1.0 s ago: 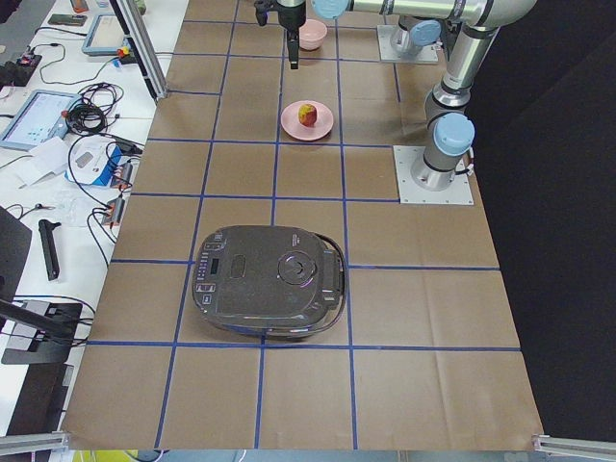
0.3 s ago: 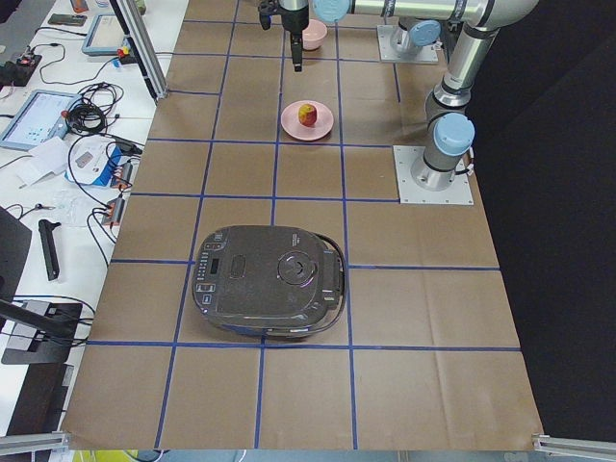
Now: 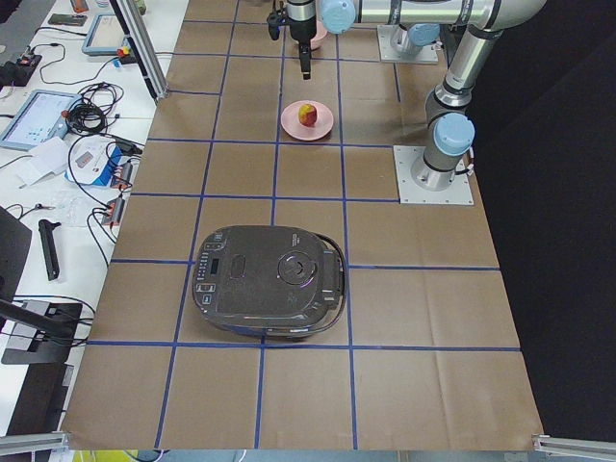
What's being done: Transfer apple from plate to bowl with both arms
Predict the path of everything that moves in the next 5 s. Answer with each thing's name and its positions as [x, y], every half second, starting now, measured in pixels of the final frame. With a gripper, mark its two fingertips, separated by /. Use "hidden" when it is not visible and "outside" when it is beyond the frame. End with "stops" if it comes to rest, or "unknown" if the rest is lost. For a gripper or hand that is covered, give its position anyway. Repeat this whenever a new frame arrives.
red-yellow apple: [307, 115] [307, 115] [307, 114] [307, 108] [306, 98] [304, 80] [304, 68] [305, 66] [306, 64] [305, 61] [304, 57]
pink bowl: [310, 35] [310, 35] [310, 35] hidden hidden hidden [298, 50] [299, 56] [301, 63] stops
right gripper: [306, 79]/[306, 66] [307, 105]/[306, 91] [302, 119]/[303, 108] [303, 113]/[303, 102] [303, 103]/[303, 92] [301, 86]/[301, 75] [301, 74]/[300, 63] [304, 72]/[300, 62] [306, 70]/[301, 60] [308, 67]/[301, 58] [309, 62]/[300, 54]
left gripper: outside outside [294, 17]/[293, 8] [301, 23]/[300, 17] [303, 29]/[303, 25] [299, 35]/[299, 31] [295, 38]/[295, 35] outside outside outside outside

